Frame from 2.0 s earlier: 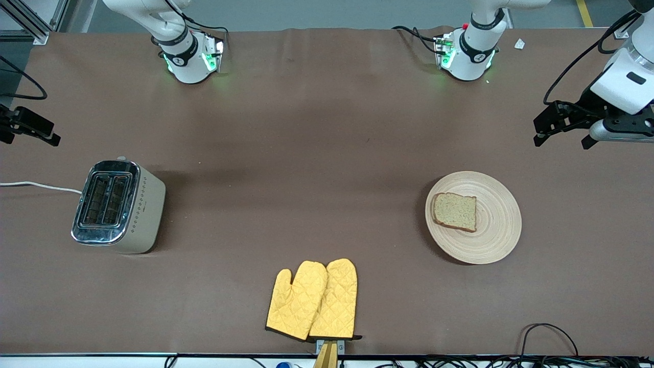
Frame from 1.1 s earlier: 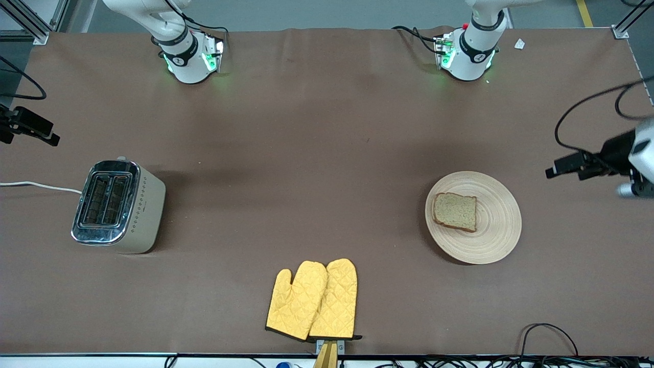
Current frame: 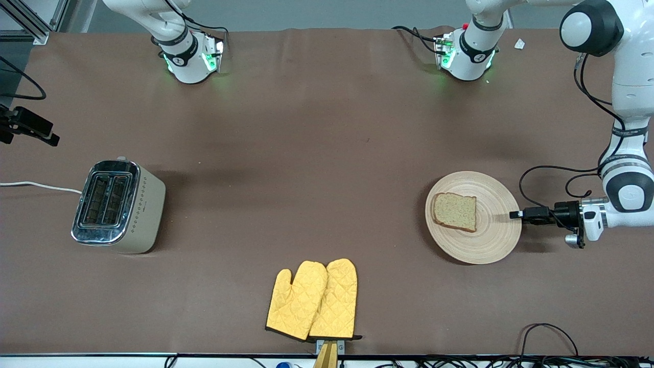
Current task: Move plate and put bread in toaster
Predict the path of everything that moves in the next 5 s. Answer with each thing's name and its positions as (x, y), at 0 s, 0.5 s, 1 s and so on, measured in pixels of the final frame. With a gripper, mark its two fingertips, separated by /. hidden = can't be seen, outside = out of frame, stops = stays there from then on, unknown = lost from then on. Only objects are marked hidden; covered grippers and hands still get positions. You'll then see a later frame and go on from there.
round wooden plate: (473, 217) (472, 217) (419, 220) (314, 210) (270, 189) (255, 186) stops
slice of bread: (455, 212) (454, 212) (403, 212) (299, 202) (256, 182) (243, 181) stops
robot's left gripper: (512, 215)/(518, 220) (506, 216)/(508, 218) (475, 225)/(475, 226) (350, 216)/(351, 217) (287, 188)/(289, 188) (287, 196)/(292, 198) (331, 212)/(348, 219) (400, 219)/(417, 229) (454, 223)/(482, 241) (511, 208)/(553, 229) (535, 171)/(587, 180)
robot's right gripper: (13, 140)/(56, 142) (13, 140)/(56, 142) (14, 140)/(57, 142) (41, 172)/(79, 175) (116, 190)/(149, 197) (181, 182)/(205, 192) (209, 161)/(232, 171) (216, 165)/(234, 173) stops

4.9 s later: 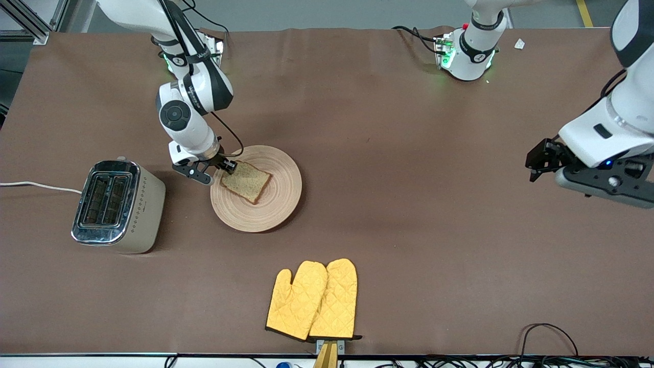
slice of bread: (245, 182) (245, 182) (245, 182) (245, 182) (245, 182) (245, 182) (245, 182) (245, 182) (244, 181) (242, 180) (217, 180)
robot's left gripper: (534, 178)/(585, 192) (555, 165)/(601, 167) (543, 157)/(588, 159) (547, 156)/(594, 160) (550, 156)/(597, 161) (552, 156)/(599, 160) (553, 156)/(601, 160) (556, 156)/(603, 160) (569, 157)/(617, 159) (563, 157)/(609, 159) (564, 156)/(610, 156)
robot's right gripper: (220, 167)/(231, 172) (219, 168)/(230, 173) (220, 170)/(229, 174) (221, 171)/(228, 174) (222, 172)/(228, 175) (223, 173)/(227, 175) (224, 174)/(226, 175) (224, 174)/(226, 175) (225, 175)/(226, 175) (222, 171)/(223, 171) (209, 166)/(209, 166)

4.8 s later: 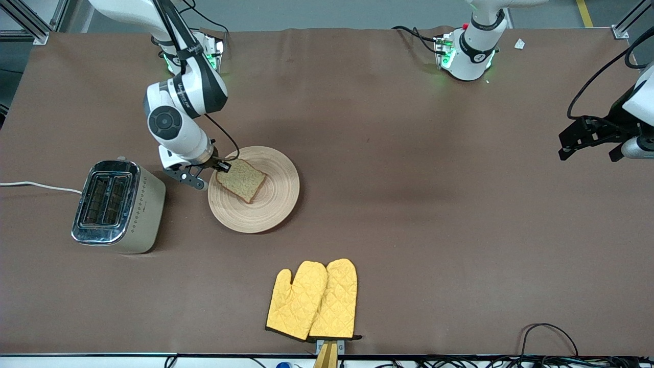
slice of bread: (241, 180) (191, 180) (141, 180) (115, 189) (114, 193) (114, 195) (114, 196) stops
robot's right gripper: (219, 168)/(220, 169) (180, 165)/(180, 165) (110, 165)/(111, 165) (82, 177)/(82, 177) (78, 183)/(78, 183) (68, 187)/(69, 187) (71, 190)/(71, 190) (83, 188)/(83, 188) (86, 189)/(96, 190) (67, 184)/(111, 193) outside/(30, 154)

